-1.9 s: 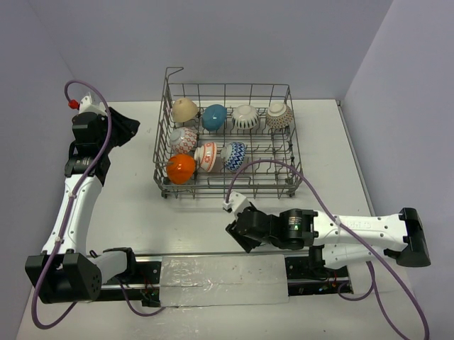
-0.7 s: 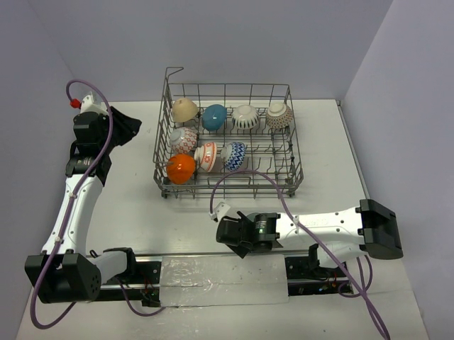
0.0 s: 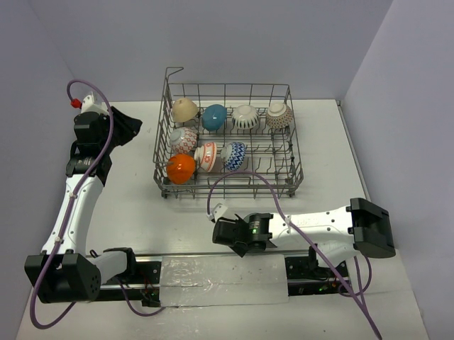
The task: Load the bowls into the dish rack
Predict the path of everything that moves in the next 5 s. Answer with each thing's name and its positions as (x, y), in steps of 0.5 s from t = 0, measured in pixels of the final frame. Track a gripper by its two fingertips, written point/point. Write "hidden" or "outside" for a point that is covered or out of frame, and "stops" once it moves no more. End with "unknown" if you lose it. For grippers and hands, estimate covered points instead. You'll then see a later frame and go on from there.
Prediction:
pale green bowl: (255, 227) (255, 227) (254, 226) (253, 226) (250, 224) (243, 219) (233, 196) (243, 164) (254, 144) stops
robot's right gripper: (239, 246)/(246, 236) (241, 243)/(245, 238) (243, 242)/(245, 239) (244, 240)/(244, 239) (243, 238)/(244, 238) (234, 231)/(235, 231) (223, 214)/(223, 214) (237, 169)/(238, 168) (247, 146)/(248, 146) (251, 147)/(252, 147) (254, 144)/(254, 144)

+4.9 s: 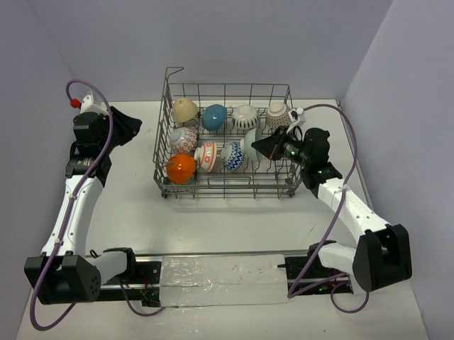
robot's right gripper: (253, 143)/(253, 143) (256, 140)/(256, 140) (256, 140)/(256, 140) (257, 144)/(257, 144) (257, 144)/(257, 144) (257, 145)/(257, 145) (257, 145)/(257, 145) (256, 145)/(256, 145) (257, 145)/(257, 145) (259, 148)/(260, 148) (261, 149)/(266, 149)

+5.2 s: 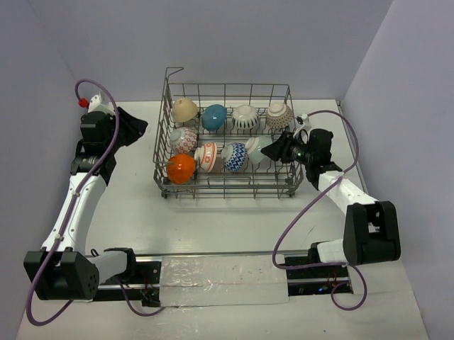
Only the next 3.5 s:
robot's left gripper: (140, 126)/(146, 122) (140, 126)/(146, 122) (140, 126)/(146, 122) (142, 127)/(148, 123) (149, 128)/(155, 125) stops
robot's right gripper: (261, 149)/(268, 150) (261, 150)/(271, 151) (262, 148)/(274, 148) (264, 142)/(277, 141) (272, 141)/(287, 139) (286, 156)/(304, 157) (274, 167)/(295, 167) (281, 162)/(304, 164)

